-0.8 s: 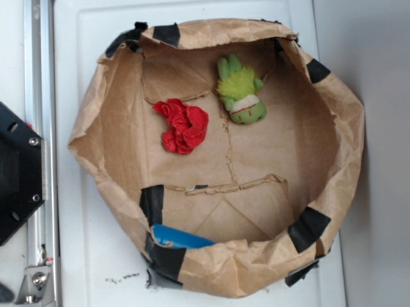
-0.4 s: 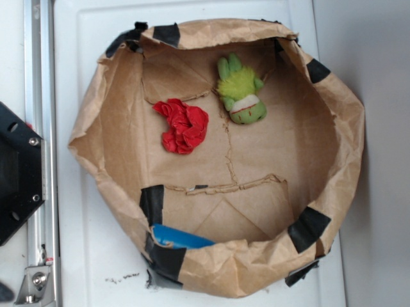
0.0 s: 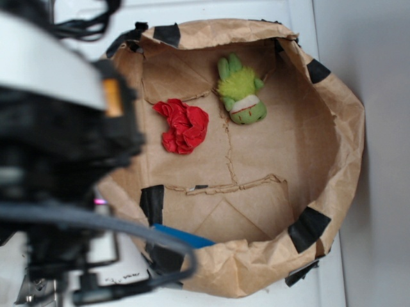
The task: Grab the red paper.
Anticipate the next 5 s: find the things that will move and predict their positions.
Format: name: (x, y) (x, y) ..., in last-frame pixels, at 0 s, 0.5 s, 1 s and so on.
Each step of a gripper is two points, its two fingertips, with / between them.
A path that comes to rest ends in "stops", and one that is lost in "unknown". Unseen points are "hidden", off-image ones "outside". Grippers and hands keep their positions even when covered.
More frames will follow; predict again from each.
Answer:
robot's right gripper: (83, 123)/(94, 229) (183, 105)/(165, 198) (211, 93)/(184, 166) (207, 108)/(174, 165) (205, 97)/(174, 153) (181, 108)/(152, 157) (159, 105)/(132, 154) (231, 66)/(213, 123) (238, 59)/(219, 117) (239, 59)/(220, 117) (214, 96)/(199, 151)

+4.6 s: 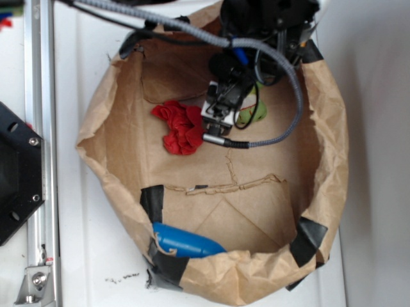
crumpled red paper: (180, 127) (180, 127) (180, 127) (180, 126) (182, 125) (186, 126) (189, 129) (188, 129) (188, 129) (181, 130) (199, 136)
robot's right gripper: (237, 63)/(219, 120) (207, 104)/(193, 160) (187, 109)/(171, 167) (182, 108)/(169, 165) (194, 98)/(182, 154) (197, 95)/(186, 151) (204, 105)/(192, 157) (205, 111)/(195, 156) (205, 110)/(195, 155) (182, 104)/(183, 157) (206, 103)/(209, 173)

